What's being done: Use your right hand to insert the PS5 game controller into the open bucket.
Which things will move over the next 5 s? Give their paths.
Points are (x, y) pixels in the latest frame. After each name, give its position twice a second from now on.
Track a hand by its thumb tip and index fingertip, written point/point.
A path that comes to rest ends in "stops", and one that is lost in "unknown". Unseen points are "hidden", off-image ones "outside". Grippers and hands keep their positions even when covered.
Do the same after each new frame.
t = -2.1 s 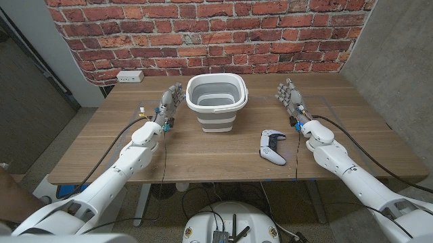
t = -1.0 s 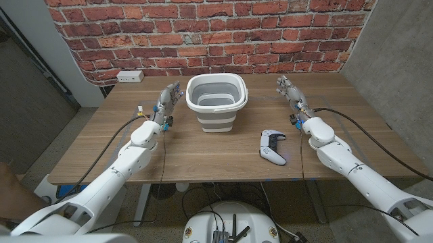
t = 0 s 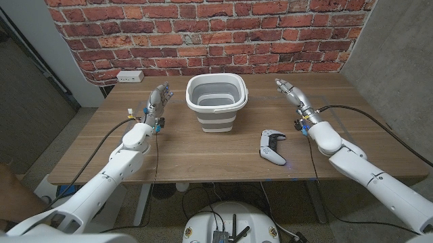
left robot hand: (159, 90)/(166, 83) (158, 90)/(166, 82) (157, 90)/(164, 81) (154, 91)/(161, 82) (152, 93)/(159, 84) (150, 95)/(157, 86) (147, 97)/(155, 88) (147, 97)/(154, 89) (146, 98)/(153, 91) stops
right robot hand: (283, 90)/(276, 80) (275, 86)/(274, 80) (272, 94)/(271, 84) (269, 104)/(266, 91) (270, 114)/(263, 99) (273, 124)/(261, 108) (277, 131)/(260, 117) (281, 139)/(261, 123) (287, 140)/(258, 126) (285, 142)/(255, 130) (284, 145)/(255, 134)

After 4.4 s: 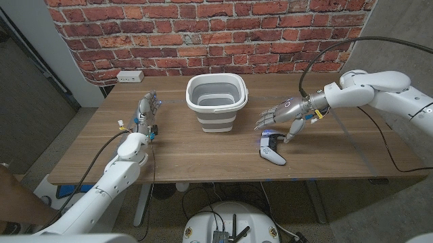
white PS5 game controller: (271, 146) (271, 146) (271, 146) (271, 146) (272, 147) (273, 148) (274, 147) (273, 145) (273, 143) (273, 138) (274, 131)
right robot hand: (285, 142)/(255, 129) (284, 144)/(255, 133) (284, 147)/(255, 138) (283, 149)/(255, 142) (282, 149)/(258, 145) (281, 146)/(261, 145) (281, 145)/(261, 143) (281, 144)/(261, 140) (280, 142)/(261, 138) (281, 137)/(262, 132) (283, 131)/(262, 125)

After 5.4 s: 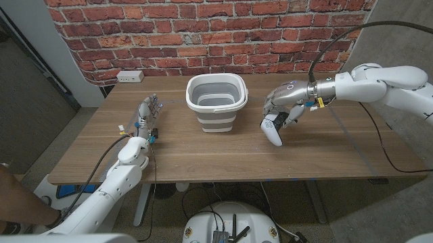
white PS5 game controller: (273, 125) (273, 112) (272, 97) (264, 82) (254, 70) (241, 64) (229, 63) (221, 70) (217, 79) (215, 88) (216, 95)
right robot hand: (283, 126)/(263, 118) (283, 111)/(262, 102) (282, 98)/(262, 86) (274, 85)/(254, 71) (263, 75)/(244, 58) (250, 70)/(233, 51) (237, 69)/(221, 50) (228, 75)/(213, 57) (224, 83)/(208, 66) (222, 91)/(207, 76) (222, 97)/(208, 84)

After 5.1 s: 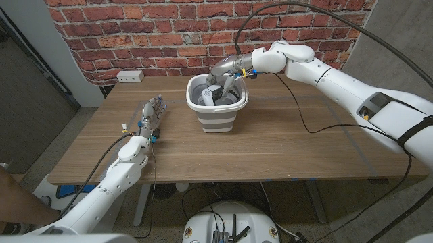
right robot hand: (223, 98)/(208, 85) (224, 103)/(209, 90) (225, 106)/(209, 92) (221, 107)/(206, 94) (222, 106)/(204, 97) (223, 102)/(206, 92) (223, 95)/(207, 84) (223, 89)/(208, 77) (228, 82)/(216, 70) (233, 76)/(226, 63) (240, 74)/(235, 59)

